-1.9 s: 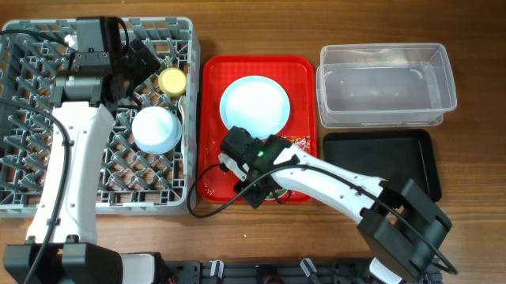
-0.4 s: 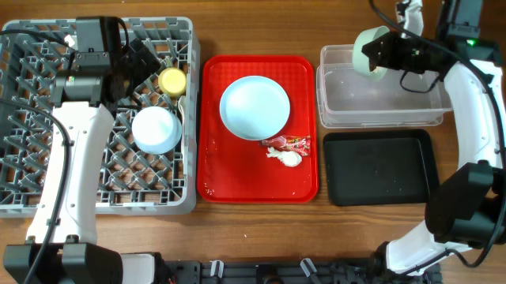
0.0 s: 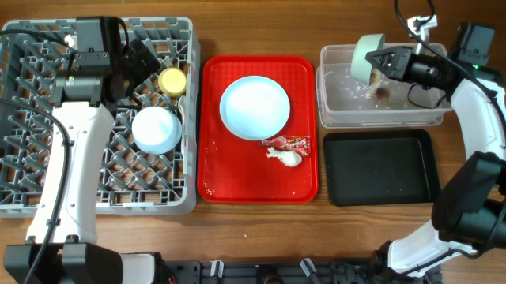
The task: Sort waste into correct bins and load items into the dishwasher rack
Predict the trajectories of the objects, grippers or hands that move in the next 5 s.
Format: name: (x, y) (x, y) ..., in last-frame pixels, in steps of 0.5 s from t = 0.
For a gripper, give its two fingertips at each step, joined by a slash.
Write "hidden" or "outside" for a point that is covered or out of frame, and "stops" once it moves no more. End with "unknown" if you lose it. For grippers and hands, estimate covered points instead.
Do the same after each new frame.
pale green bowl: (367, 59) (362, 58) (375, 50) (377, 48) (361, 49) (284, 63) (239, 101) (238, 104) stops
robot's right gripper: (367, 57)/(367, 57) (367, 62)/(367, 62) (382, 58)/(382, 58) (386, 49)/(386, 49) (389, 42)/(389, 42) (272, 69)/(272, 69) (228, 108)/(229, 107) (245, 122)/(251, 117) (273, 166)/(289, 153) (282, 166)/(287, 162) (284, 165)/(285, 165)

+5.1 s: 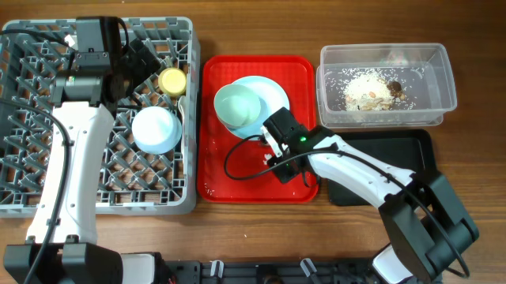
crumpled white napkin: (282, 159) (277, 156) hidden hidden hidden (369, 150) (358, 138) (325, 141) (283, 150) (274, 149) (272, 145)
robot's right gripper: (283, 167)/(283, 167) (281, 163)/(281, 162) (362, 151)/(363, 151) (352, 150)/(382, 157) (370, 150)/(372, 150) (356, 141)/(384, 153) (366, 131)/(391, 146) (325, 145)/(325, 145) (276, 154)/(295, 148) (285, 163)/(286, 163) (270, 147)/(303, 130)

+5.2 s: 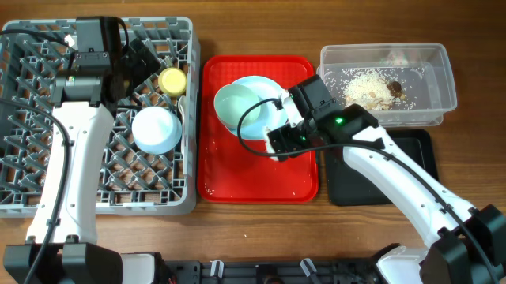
crumpled white napkin: (272, 144) (270, 150) (268, 151) (268, 151) (277, 137) (298, 105) (300, 123) (297, 144) (296, 143) (296, 143) hidden
robot's left gripper: (112, 85)/(146, 58) (112, 85)/(146, 58) (112, 85)/(146, 58) (112, 85)/(146, 58) (112, 85)/(146, 58) (178, 81)/(194, 68) (284, 97)/(297, 91) (270, 101)/(290, 92) (191, 91)/(227, 73) stops
robot's right gripper: (273, 145)/(303, 129) (270, 152)/(303, 137) (270, 152)/(303, 137) (270, 152)/(303, 137) (266, 155)/(299, 141) (298, 105)/(318, 94) (309, 105)/(317, 88) (309, 106)/(323, 95) (279, 134)/(297, 128) (288, 142)/(293, 140) (320, 136)/(321, 136)

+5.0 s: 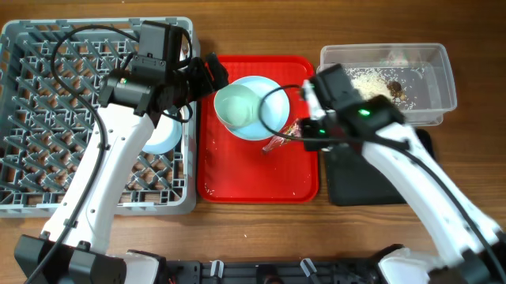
crumpled white napkin: hidden (334, 156) (297, 151) (290, 152) (290, 151) (291, 152) (299, 151) (331, 158) (343, 177) (348, 187) (347, 187)
robot's left gripper: (190, 91)/(226, 73) (190, 91)/(226, 73) (190, 91)/(226, 73) (191, 89)/(226, 71) (274, 130)/(300, 132) (285, 146)/(304, 149) (298, 142)/(298, 142) (333, 150)/(333, 150) (340, 161)/(367, 173) (293, 145)/(324, 160) (281, 142)/(297, 137)
robot's right gripper: (313, 135)/(314, 135) (336, 146)/(377, 152) (298, 141)/(333, 141) (295, 137)/(328, 135) (415, 105)/(464, 125) (403, 103)/(449, 121) (384, 102)/(425, 116) (383, 86)/(422, 100) stops

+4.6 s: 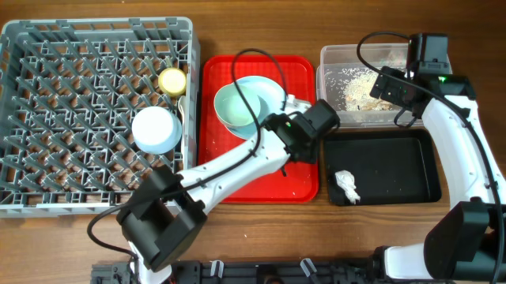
red candy wrapper: hidden (285, 143) (285, 143) (314, 146) (362, 173) (368, 177) stops
robot's left gripper: (270, 139)/(305, 146) (283, 147)/(295, 142) (287, 150)/(287, 150) (298, 135)/(298, 135) (349, 159)/(376, 163) (273, 98)/(298, 98) (214, 96)/(229, 92) (217, 106)/(219, 105) (199, 66)/(200, 66) (205, 94)/(220, 91) (216, 105)/(220, 105)

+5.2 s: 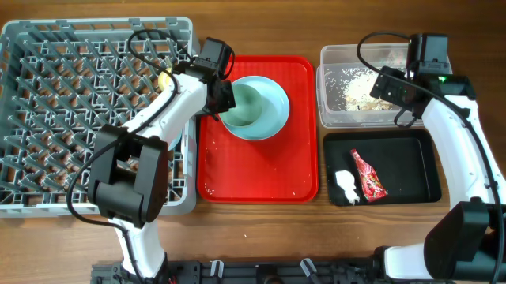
pale green bowl: (240, 105) (242, 79) (108, 61) (65, 58) (109, 56) (132, 68) (136, 72) stops
light blue plate: (255, 108) (255, 108) (255, 108) (255, 108) (255, 108) (255, 108) (255, 108) (255, 108) (252, 107) (208, 92) (72, 56)
robot's left gripper: (217, 106)/(222, 105) (215, 81)/(215, 81) (53, 55)/(53, 55) (60, 71)/(60, 71) (109, 62)/(111, 62) (158, 59)/(178, 61) (267, 103)/(281, 104) (256, 112)/(269, 112) (219, 114)/(226, 112) (180, 82)/(180, 82) (23, 95)/(23, 95)

